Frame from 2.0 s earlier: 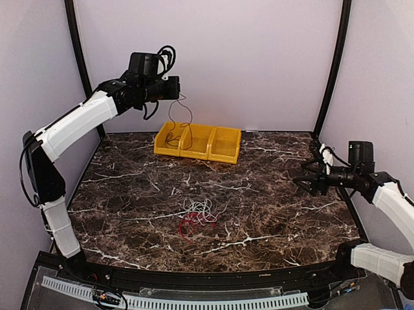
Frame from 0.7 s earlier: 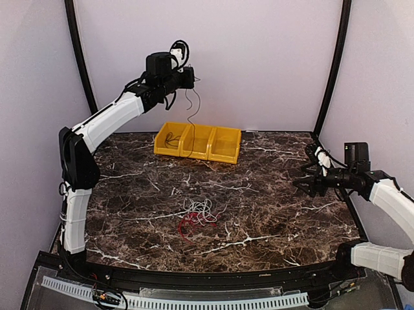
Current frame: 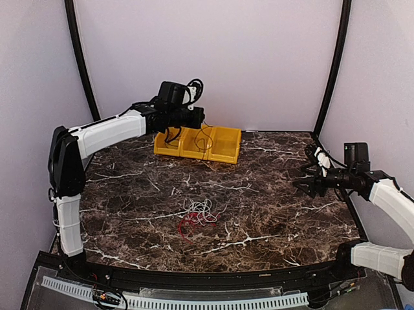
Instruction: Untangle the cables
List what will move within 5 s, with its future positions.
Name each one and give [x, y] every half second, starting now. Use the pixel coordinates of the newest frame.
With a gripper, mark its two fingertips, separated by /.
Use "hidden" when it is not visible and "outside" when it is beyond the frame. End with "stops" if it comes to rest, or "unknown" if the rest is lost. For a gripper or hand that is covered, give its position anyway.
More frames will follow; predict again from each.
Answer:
black cable: [203, 140] [207, 126] [203, 128] [201, 131] [201, 134] [201, 137] [199, 126] [190, 114] [178, 114] [174, 118] [178, 123]
robot's left gripper: [204, 117]/[204, 117] [197, 91]/[198, 92] [201, 72]/[202, 72] [198, 105]/[198, 105] [198, 106]/[198, 106] [190, 116]/[190, 116] [193, 101]/[193, 101] [168, 55]/[168, 55] [157, 70]/[157, 70] [165, 94]/[165, 94] [172, 108]/[172, 108]

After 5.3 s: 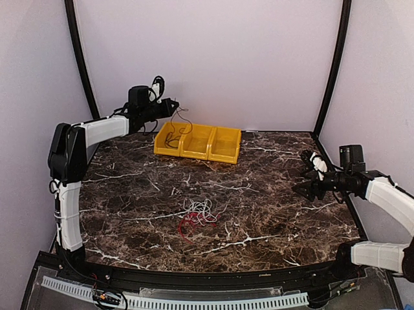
black cable: [181, 126] [182, 134] [171, 132] [172, 132] [173, 131] [172, 132] [174, 134] [175, 135] stops
robot's left gripper: [178, 105]/[178, 105] [175, 118]/[176, 118] [158, 118]/[159, 118] [166, 134]/[166, 134] [167, 124]/[167, 124] [157, 127]/[158, 127] [172, 133]/[173, 133] [174, 143]/[174, 143] [172, 129]/[176, 129] [162, 133]/[172, 133] [176, 163]/[185, 166]
robot's right gripper: [293, 188]/[301, 175] [293, 188]/[301, 175] [293, 189]/[301, 175] [292, 191]/[300, 178] [292, 192]/[300, 179] [292, 193]/[299, 180] [292, 193]/[299, 180] [292, 195]/[299, 182] [292, 195]/[299, 182] [292, 195]/[299, 182] [287, 197]/[294, 184]

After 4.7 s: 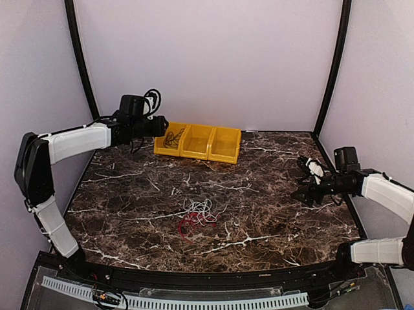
white cable: [199, 210] [199, 210] [199, 210] [199, 210] [198, 208] [187, 199] [182, 199] [175, 191] [152, 149] [142, 147] [156, 164]
long white cable: [202, 211] [202, 211] [202, 211] [202, 211] [201, 210] [189, 205] [185, 206] [183, 207] [186, 204] [192, 202] [200, 202]
white cable: [202, 215] [202, 215] [202, 215] [202, 215] [200, 214] [190, 211] [186, 213] [184, 212] [187, 209] [192, 207] [198, 207]
red cable: [193, 223] [193, 223] [193, 223] [193, 223] [191, 221] [179, 213] [175, 213] [174, 215] [179, 213] [187, 217] [194, 216]
robot's left gripper: [158, 126]/[169, 126] [180, 183]/[189, 187] [177, 196]/[187, 195] [188, 202]/[196, 200] [196, 202]/[196, 202] [183, 185]/[183, 185] [177, 185]/[177, 185] [173, 176]/[173, 176] [123, 83]/[123, 83] [129, 101]/[129, 101] [151, 124]/[151, 124]
robot's right gripper: [292, 195]/[299, 182] [282, 196]/[288, 182] [246, 190]/[246, 176] [230, 209]/[228, 195] [231, 214]/[229, 199] [204, 204]/[204, 189] [188, 213]/[189, 201] [185, 223]/[186, 217] [185, 224]/[187, 218] [204, 219]/[205, 214] [231, 216]/[230, 199]

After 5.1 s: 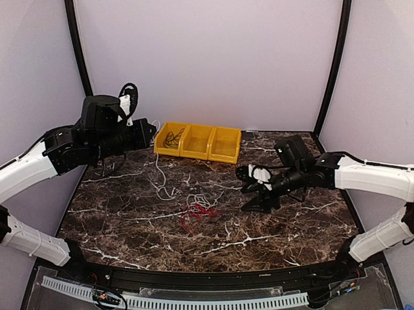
white cable: [160, 169] [158, 173] [181, 147] [190, 133] [195, 135] [199, 141] [200, 144] [199, 148] [199, 142] stops
robot's left gripper: [155, 130]/[155, 129] [162, 132]/[162, 132] [176, 108]/[176, 108] [182, 95]/[183, 95] [193, 104]/[193, 104] [200, 122]/[200, 122] [199, 129]/[201, 129] [194, 138]/[201, 137] [186, 134]/[195, 132] [193, 142]/[201, 143] [179, 184]/[186, 185]
robot's right gripper: [242, 209]/[242, 192] [282, 175]/[288, 164] [285, 186]/[291, 174] [286, 186]/[292, 174] [286, 187]/[293, 175] [286, 188]/[292, 175] [286, 188]/[292, 175] [286, 188]/[292, 175] [286, 188]/[292, 175] [286, 188]/[292, 175] [282, 193]/[288, 180]

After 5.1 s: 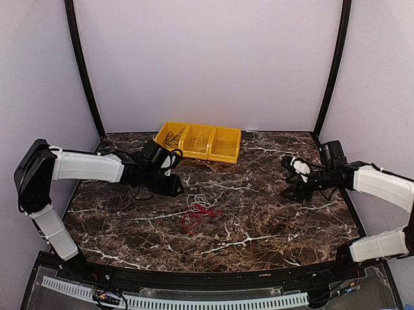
long white cable: [202, 202] [202, 202] [203, 202] [203, 201] [203, 200] [195, 186] [191, 176] [192, 182] [184, 179] [177, 177] [174, 176]
white cable: [200, 207] [200, 207] [200, 207] [200, 207] [200, 206] [195, 195] [191, 188] [197, 203] [195, 208] [190, 209] [188, 211]
red cable: [196, 216] [196, 216] [196, 216] [196, 216] [196, 215] [194, 204] [191, 200] [193, 213] [192, 215] [190, 216] [190, 217]
robot's left gripper: [177, 190]/[184, 191] [186, 196]/[191, 196] [187, 191]/[193, 191] [189, 198]/[193, 198] [192, 200]/[194, 200] [186, 169]/[186, 169] [179, 153]/[180, 153] [180, 151]/[180, 151] [167, 136]/[167, 136] [159, 134]/[159, 134] [156, 134]/[156, 134]
robot's right gripper: [281, 194]/[287, 181] [281, 195]/[286, 182] [281, 195]/[287, 182] [281, 196]/[286, 183] [281, 196]/[286, 183] [264, 188]/[266, 174] [213, 168]/[216, 154] [188, 161]/[192, 151] [184, 193]/[186, 189] [192, 202]/[194, 193] [184, 203]/[184, 191]

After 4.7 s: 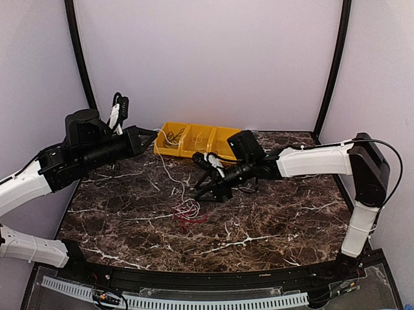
long white cable: [175, 176] [173, 176] [159, 150] [144, 131] [139, 125] [151, 144] [167, 172] [180, 154] [191, 124] [196, 118] [199, 122]
white cable: [188, 209] [188, 212] [188, 219] [190, 220] [198, 222] [213, 214] [224, 203] stops
red cable: [190, 217] [190, 218] [190, 221] [190, 223] [195, 225] [209, 215] [221, 203] stops
robot's left gripper: [156, 134]/[156, 134] [155, 134]/[155, 134] [135, 89]/[135, 89] [116, 65]/[116, 65] [86, 24]/[86, 24] [136, 95]/[136, 95] [156, 122]/[157, 122] [165, 110]/[165, 110] [179, 70]/[179, 70] [184, 66]/[185, 66] [185, 67]/[186, 67]
robot's right gripper: [195, 200]/[196, 190] [178, 207]/[178, 196] [181, 216]/[182, 214] [182, 217]/[182, 215] [189, 225]/[190, 220] [209, 198]/[210, 190] [234, 200]/[235, 189] [275, 178]/[279, 168] [284, 187]/[290, 175] stops

